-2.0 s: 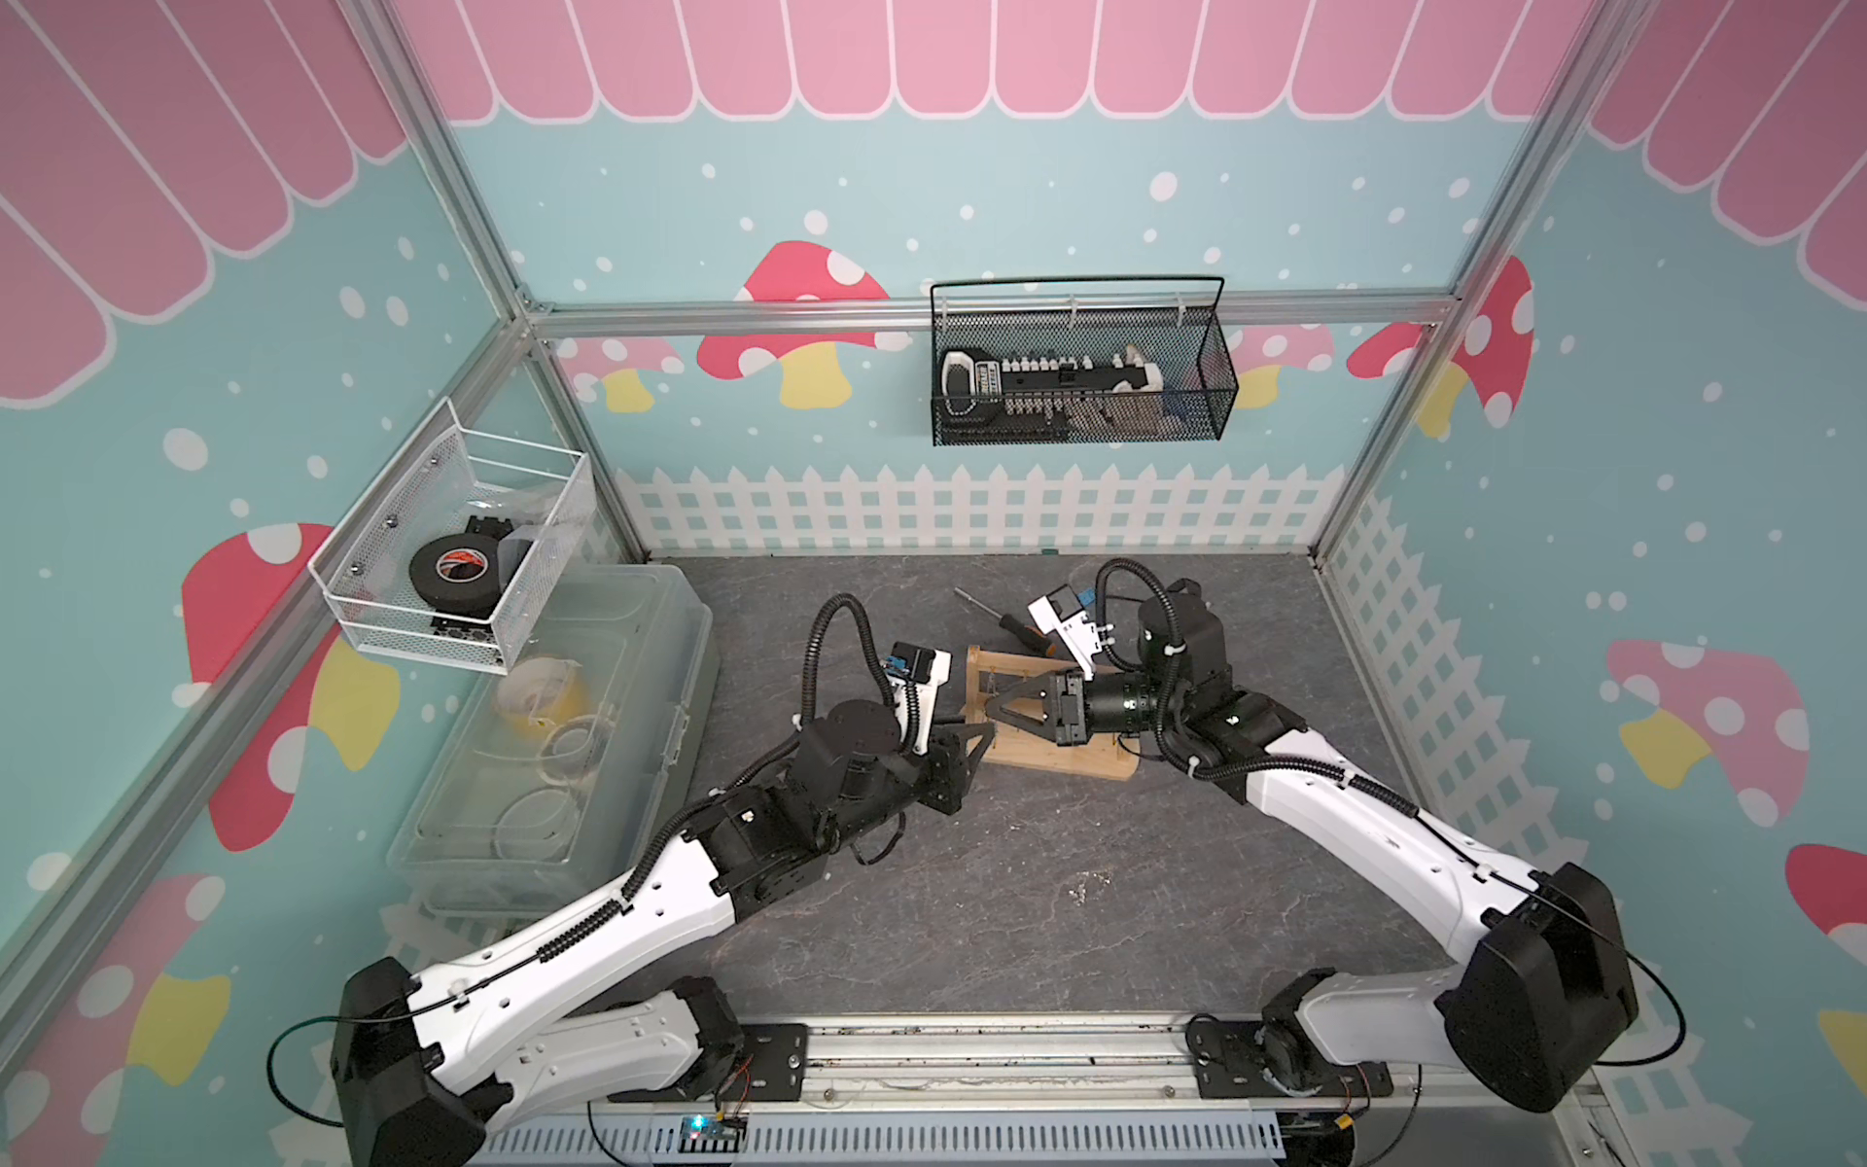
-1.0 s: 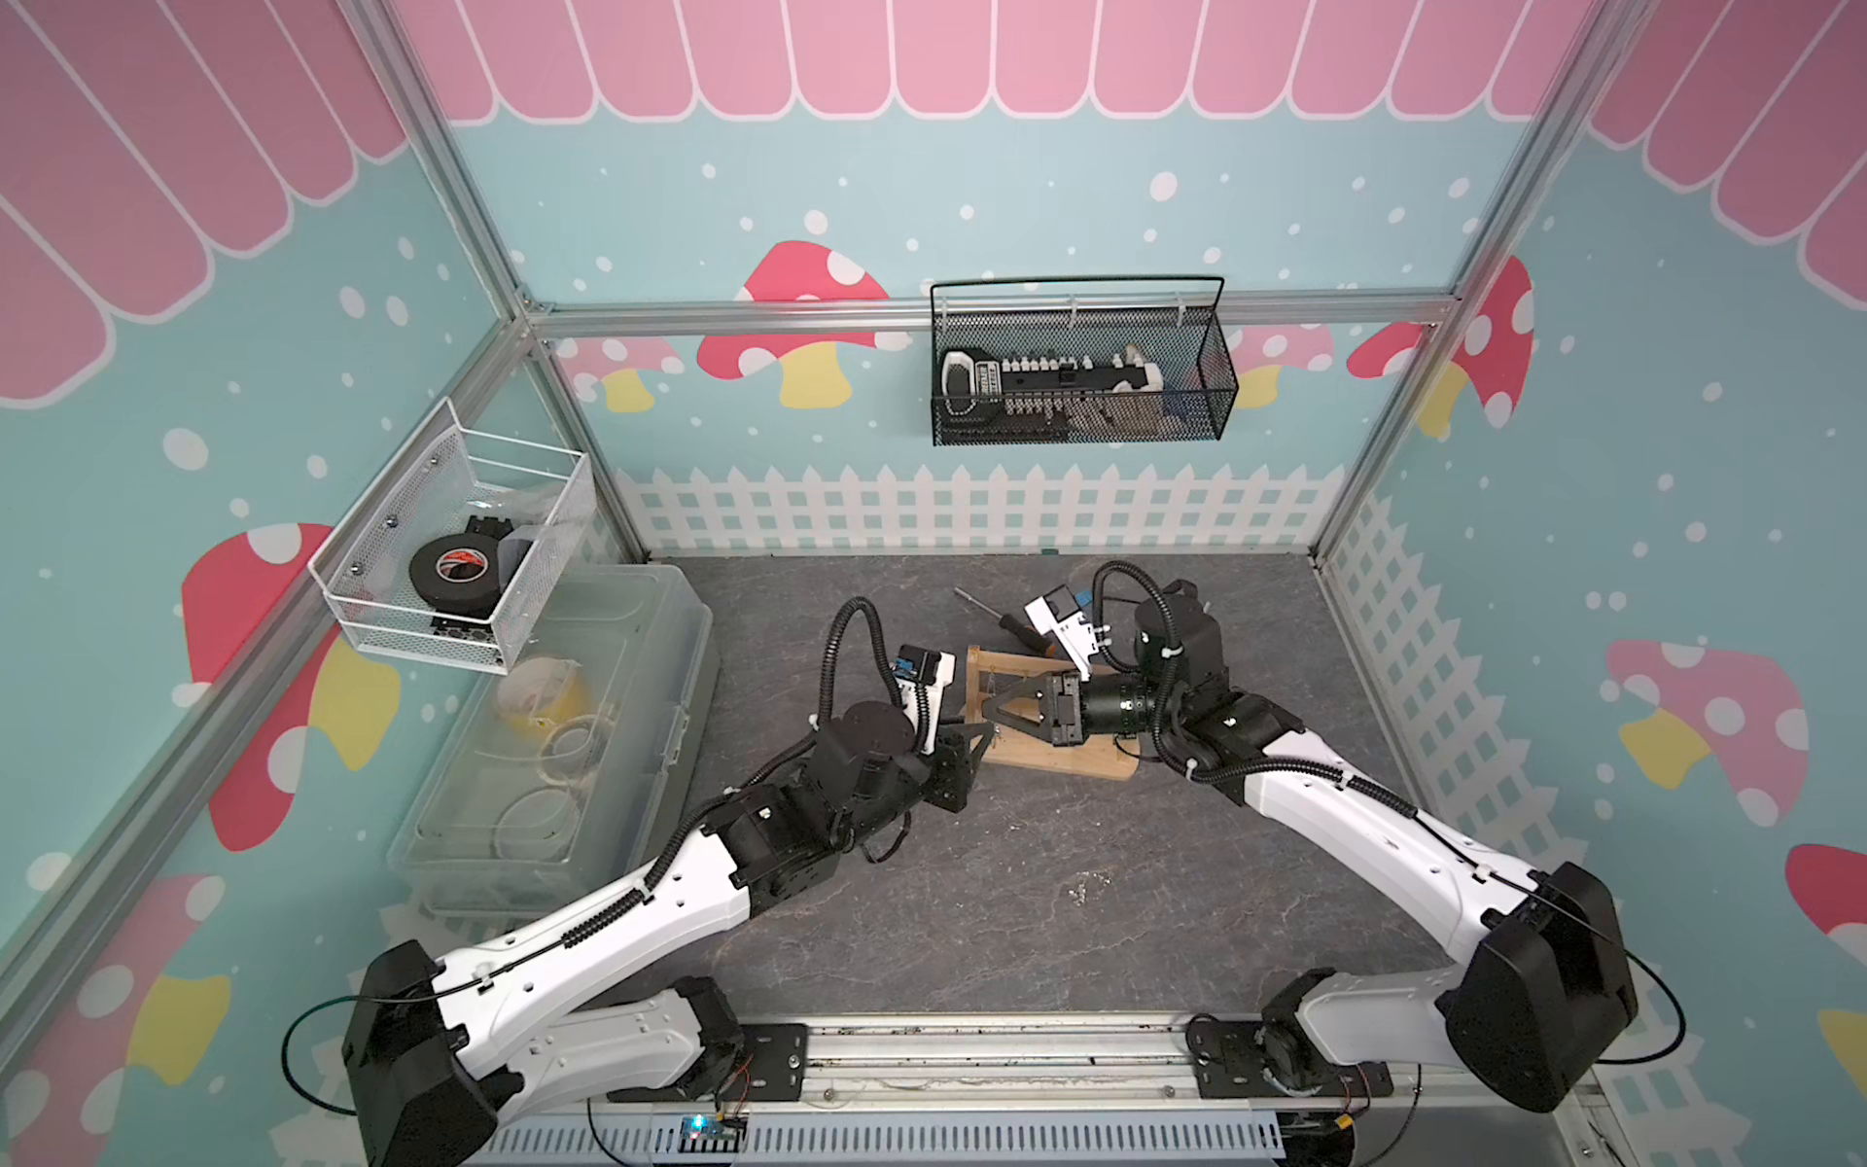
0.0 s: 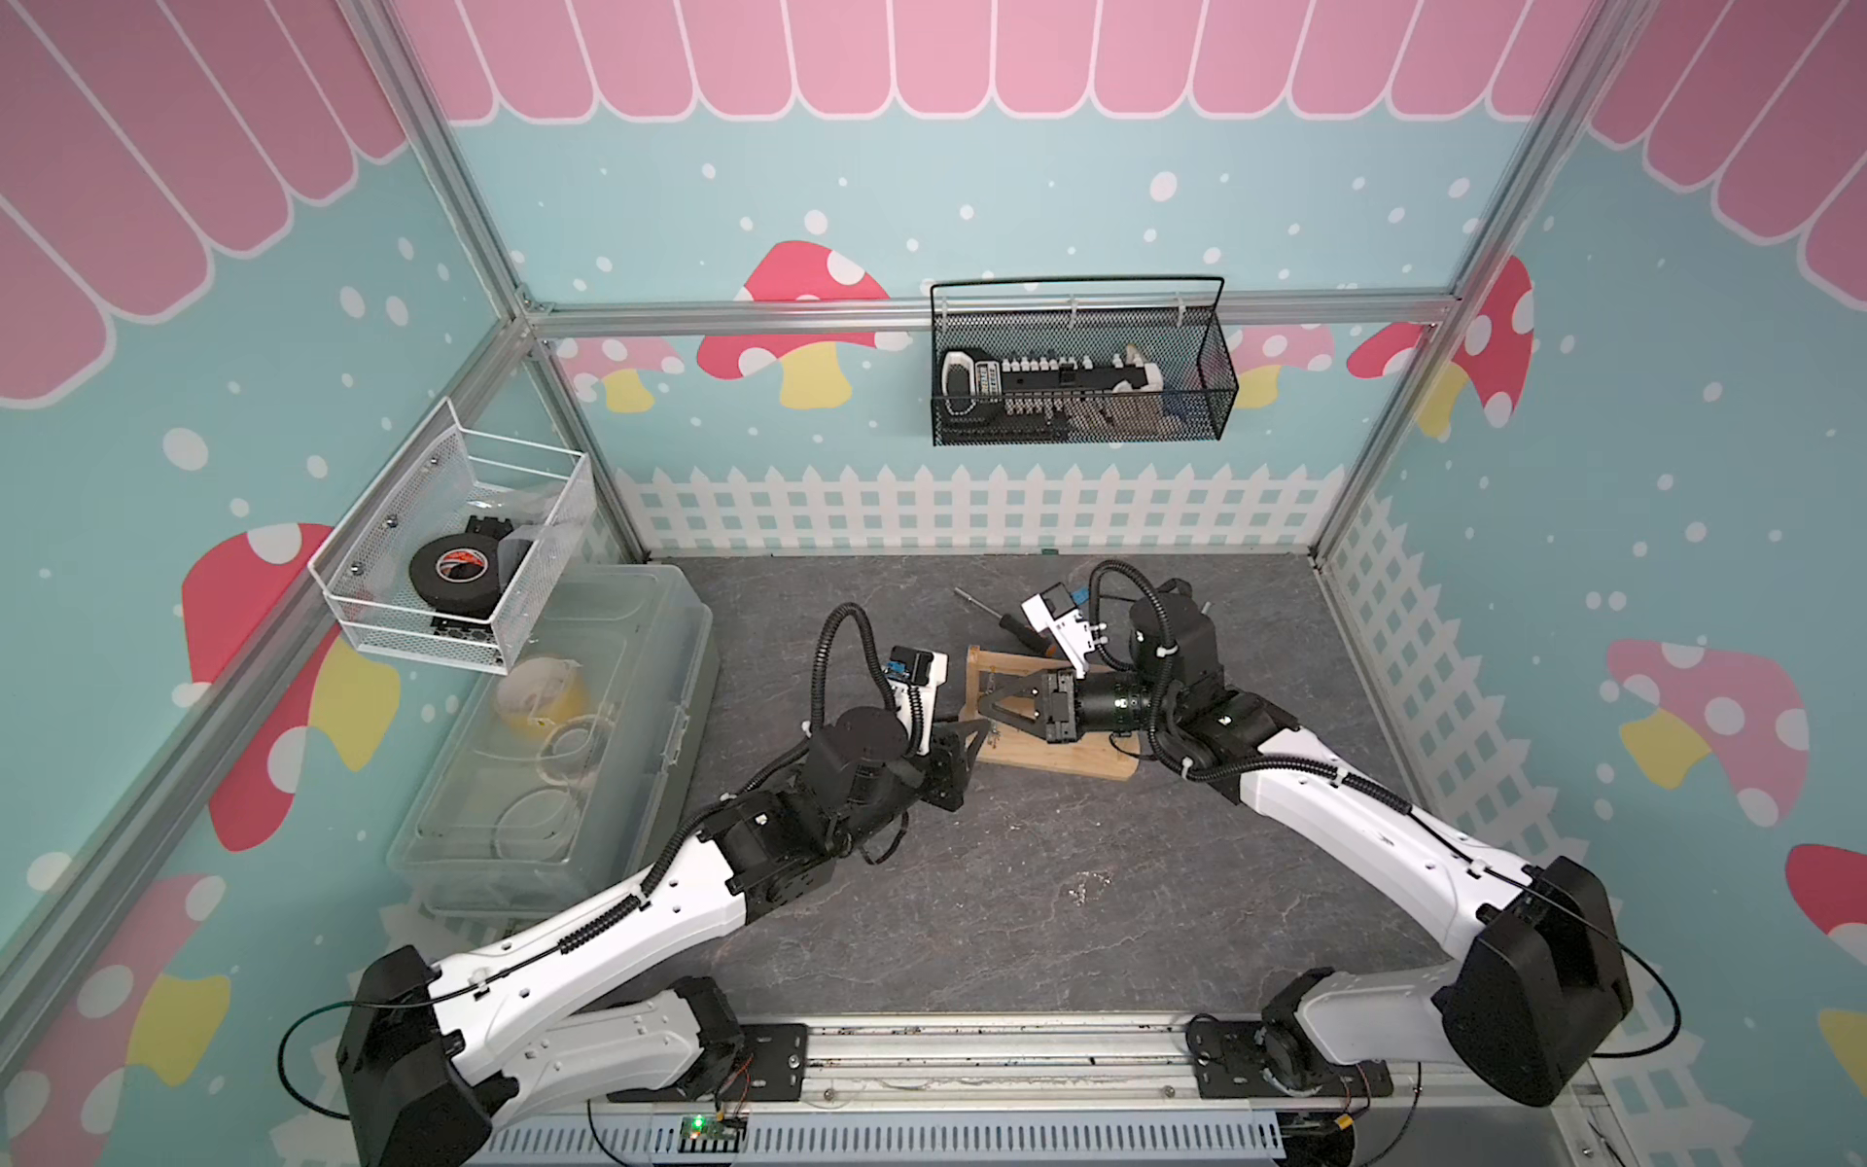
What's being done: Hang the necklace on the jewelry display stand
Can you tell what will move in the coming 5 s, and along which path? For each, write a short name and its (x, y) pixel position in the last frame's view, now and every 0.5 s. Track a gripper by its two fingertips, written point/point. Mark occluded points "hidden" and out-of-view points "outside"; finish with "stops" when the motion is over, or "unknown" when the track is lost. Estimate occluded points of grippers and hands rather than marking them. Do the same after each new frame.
thin silver necklace: (986, 738) (986, 738) (986, 738) (986, 735) (986, 733) (986, 732) (986, 732) (986, 729) (980, 750) (983, 823) (983, 823)
robot's left gripper: (963, 719)/(987, 727) (963, 719)/(987, 727) (964, 716)/(987, 724) (959, 711)/(983, 719) (960, 711)/(985, 718) (962, 703)/(988, 710) (966, 703)/(983, 708) (971, 704)/(975, 705) (973, 710)/(973, 710) (938, 757)/(959, 758) (940, 772)/(961, 768)
robot's right gripper: (979, 705)/(980, 705) (980, 705)/(981, 705) (977, 705)/(978, 705) (975, 704)/(975, 704) (973, 699)/(974, 699) (971, 695)/(972, 695) (969, 697)/(970, 697) (972, 694)/(973, 694) (979, 698)/(979, 698) (998, 782)/(1012, 780) (1028, 784)/(1048, 779)

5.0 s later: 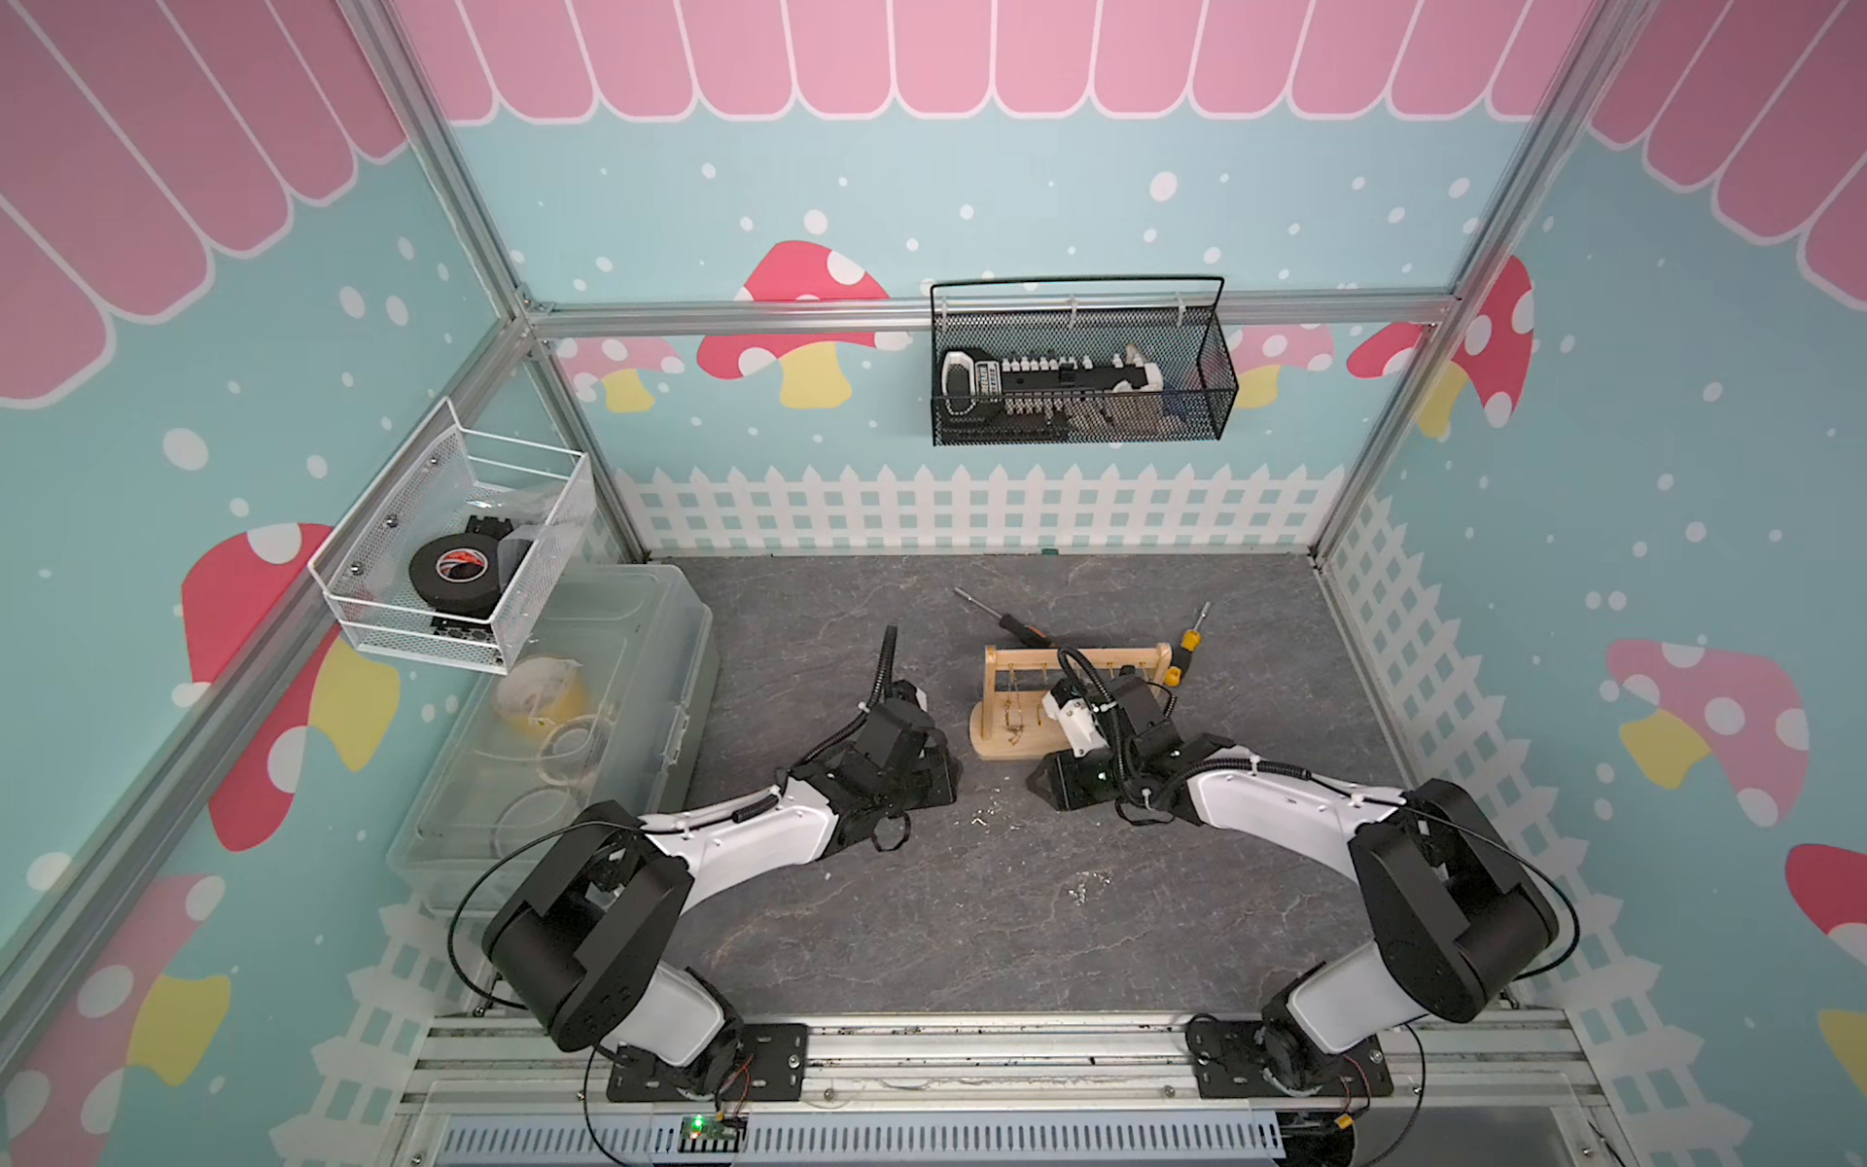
robot's left gripper: (940, 772)/(961, 768) (963, 784)/(982, 783) (977, 799)/(999, 801) (983, 808)/(1003, 811) (982, 817)/(997, 819) (955, 863)/(972, 867) (969, 808)/(995, 810) (992, 813)/(1010, 816) (1002, 828)/(1002, 828) (973, 855)/(973, 855) (972, 844)/(991, 849)
robot's right gripper: (1028, 784)/(1048, 779) (1028, 789)/(1052, 775) (1059, 774)/(1088, 762) (1082, 745)/(1112, 735) stops

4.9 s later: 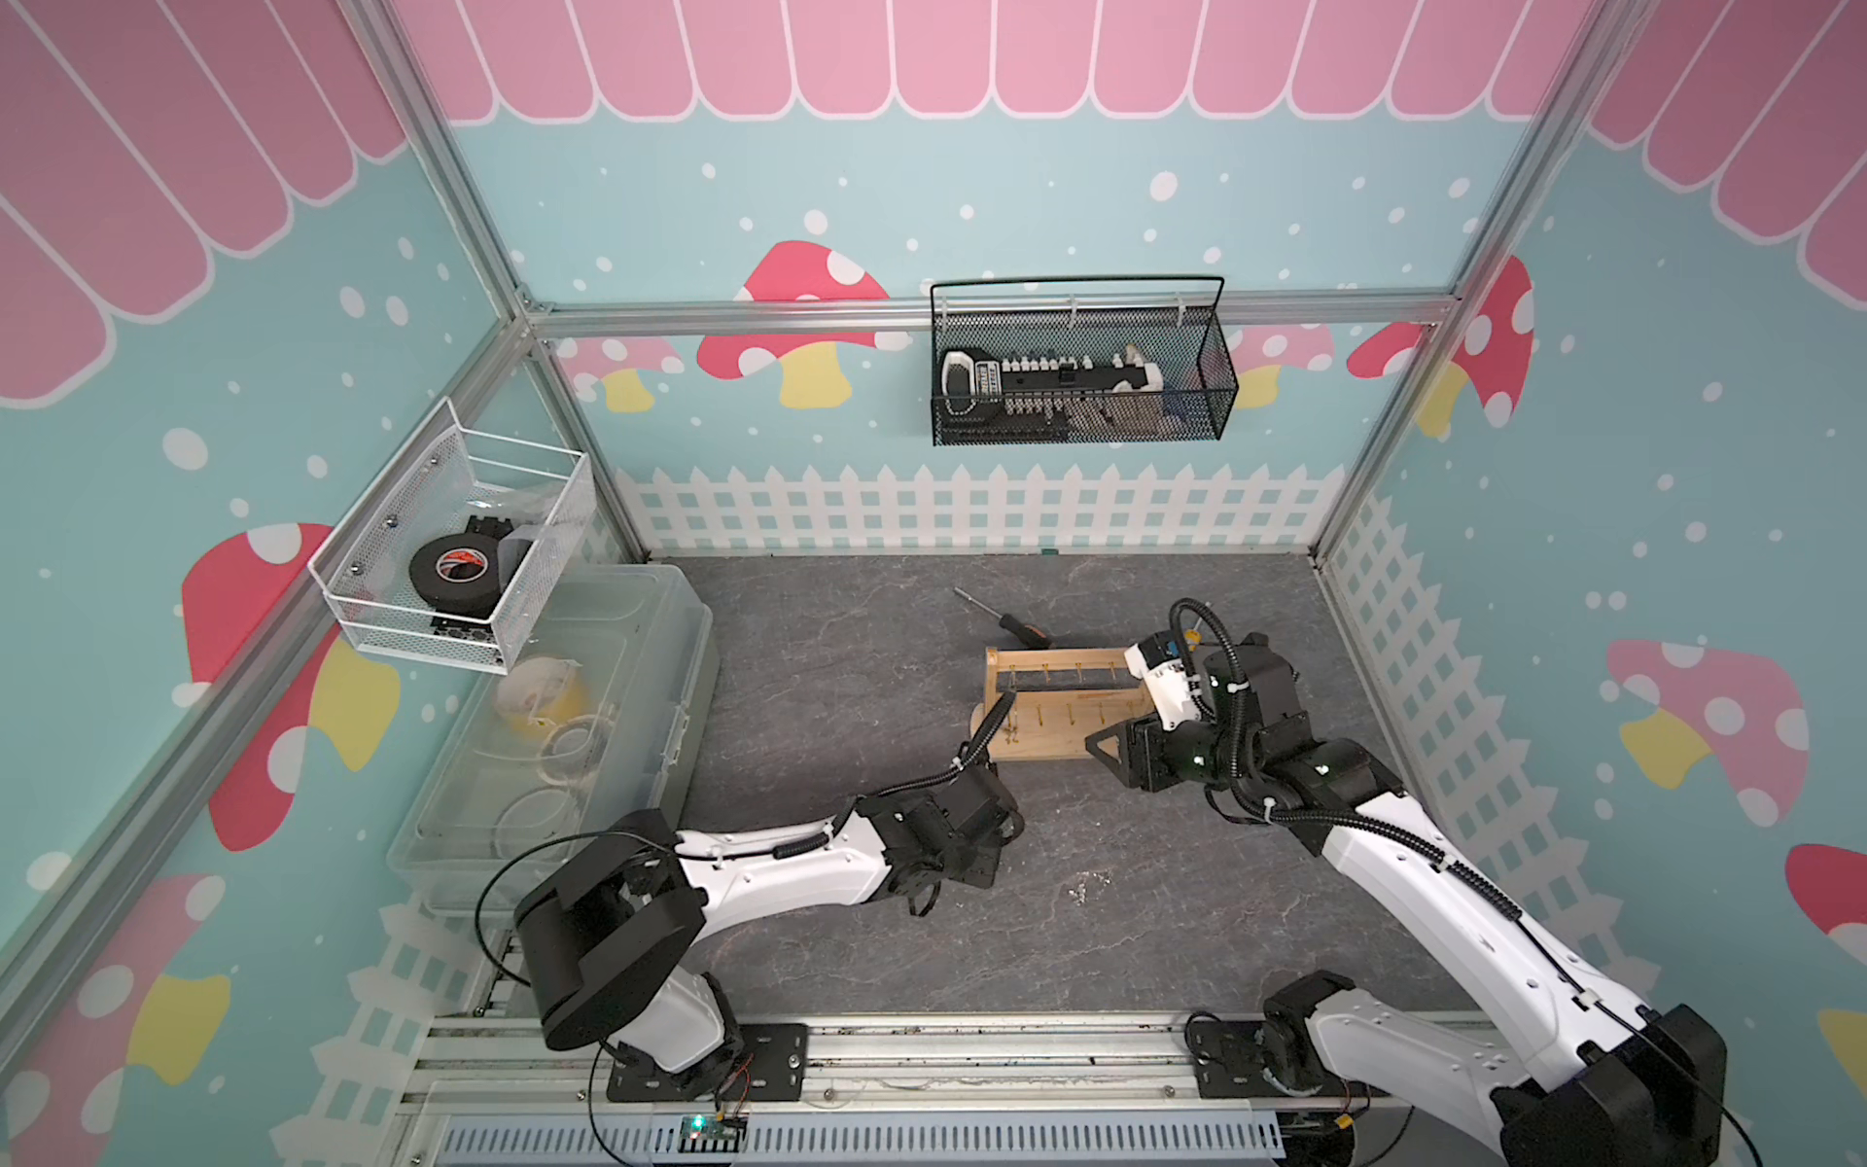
robot's left gripper: (972, 843)/(985, 846) (982, 839)/(994, 843) (989, 841)/(990, 841) (985, 837)/(986, 837) (975, 844)/(987, 849) (980, 861)/(986, 864) (973, 880)/(975, 881) (964, 882)/(965, 883) (967, 869)/(967, 869) (905, 869)/(922, 875) (893, 894)/(909, 898)

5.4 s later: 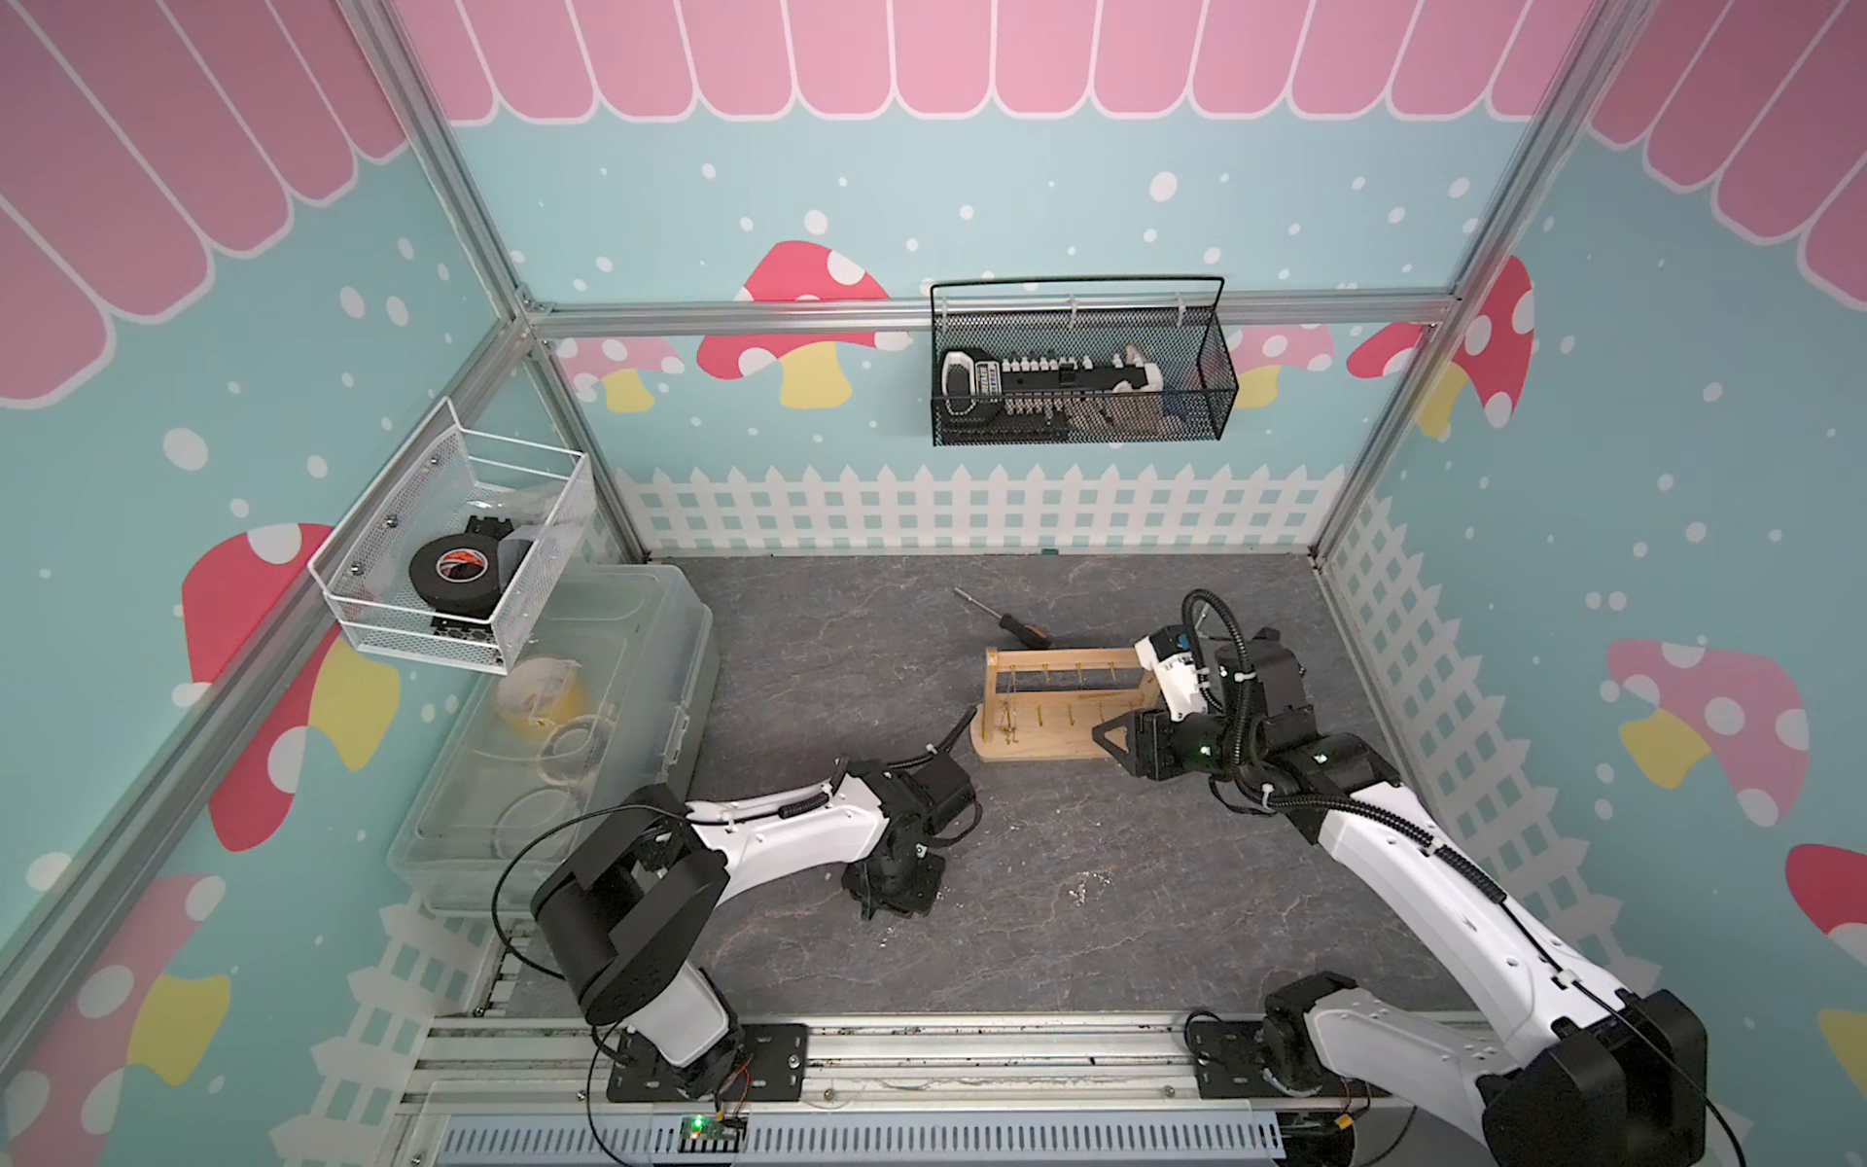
robot's left gripper: (896, 906)/(907, 910) (907, 912)/(907, 912) (918, 898)/(918, 898) (927, 894)/(940, 898) (929, 899)/(941, 904) (936, 905)/(939, 906) (934, 901)/(941, 904) (928, 907)/(940, 912) (938, 912)/(938, 912) (945, 903)/(946, 903) (947, 891)/(947, 891)

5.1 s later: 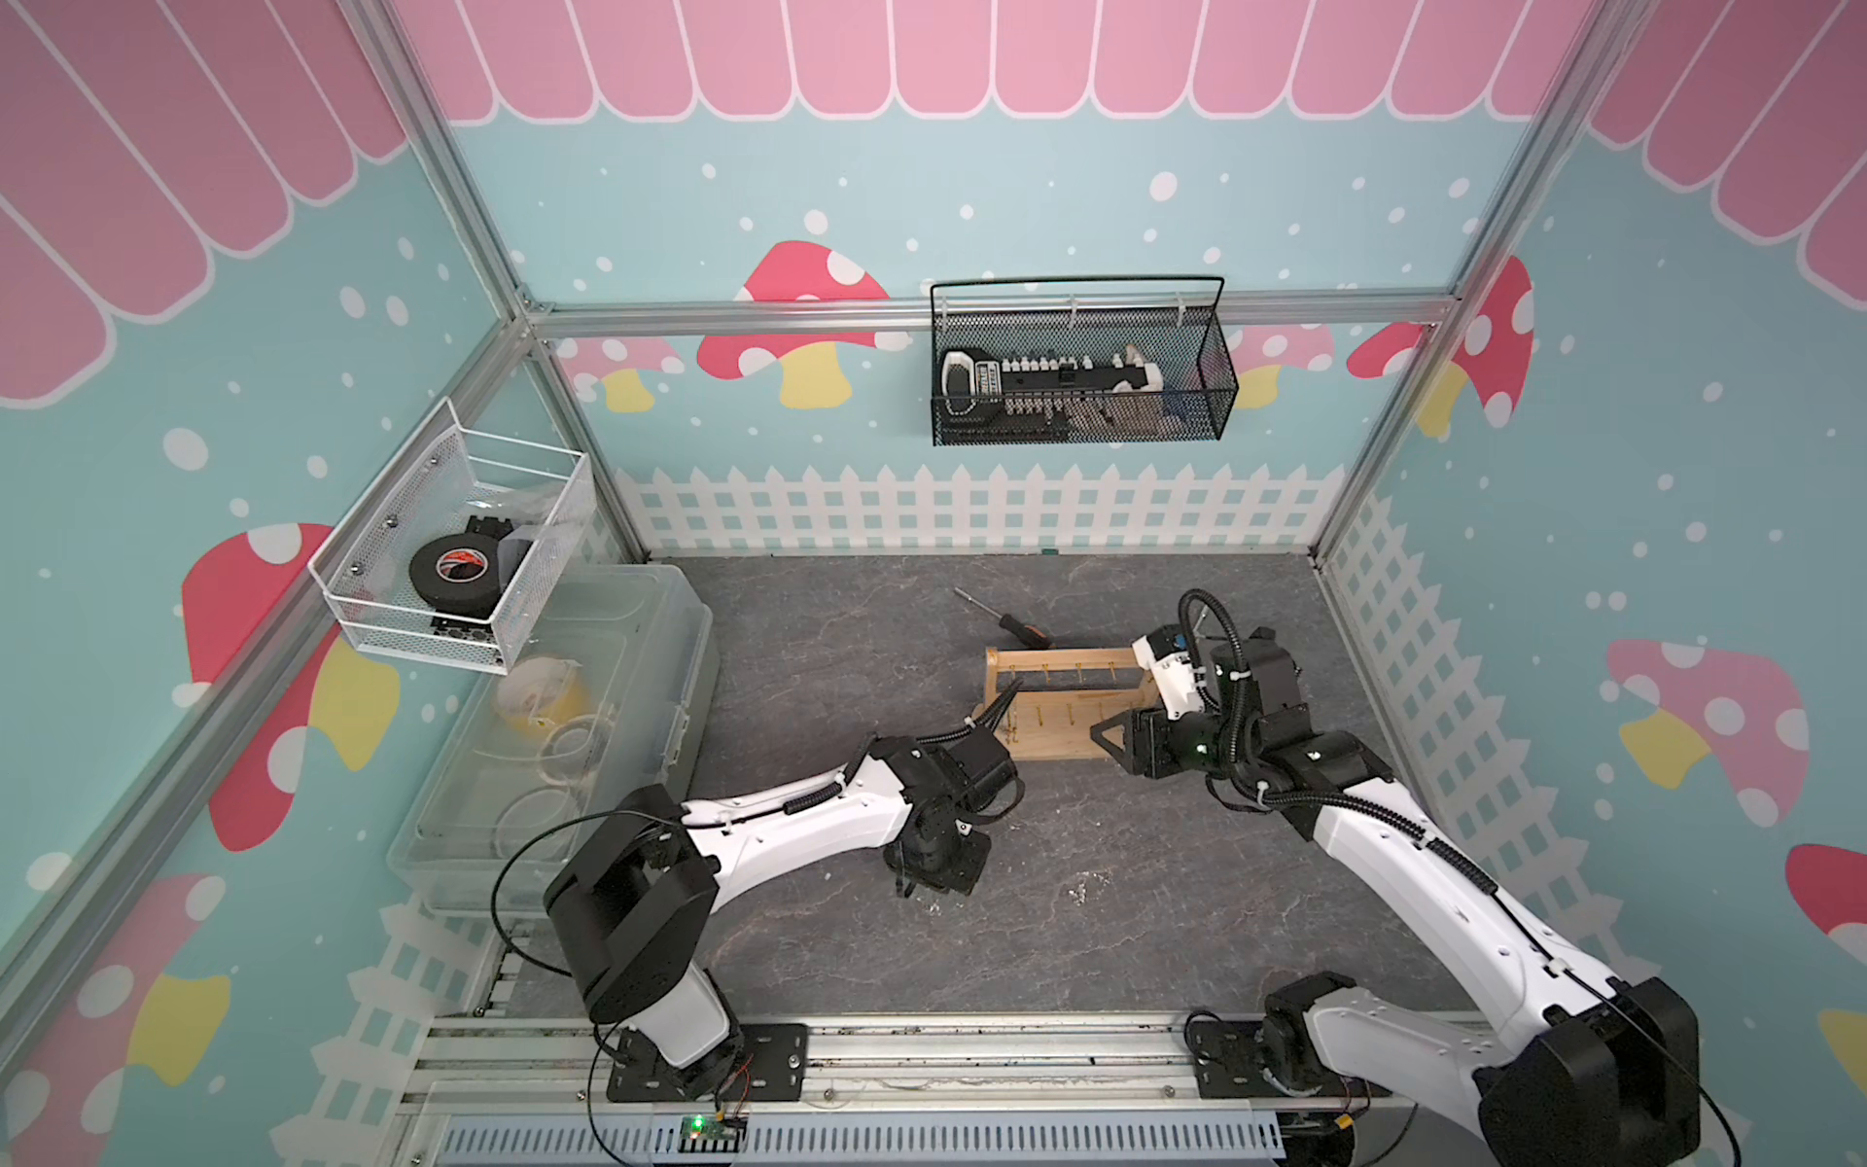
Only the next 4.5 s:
thin silver necklace: (933, 902) (959, 842) (987, 782) (1015, 733) (1023, 726) (1020, 727) (1017, 730) (1010, 733) (999, 736) (995, 726)
robot's left gripper: (951, 882)/(951, 882) (966, 833)/(966, 833) (985, 751)/(985, 751) (1012, 699)/(1012, 699) (1022, 702)/(1022, 702) (1020, 701)/(1021, 701) (1018, 698)/(1018, 698) (1011, 689)/(1011, 689) (999, 715)/(1003, 715) (966, 689)/(986, 690)
robot's right gripper: (1093, 731)/(1123, 725) (1077, 759)/(1103, 749) (1041, 775)/(1064, 755) (1018, 758)/(1039, 725) (996, 753)/(1010, 718) (994, 745)/(1000, 729) (997, 748)/(1000, 739) (1001, 746)/(1001, 745) (1001, 746)/(1002, 744) (1010, 723)/(1011, 722)

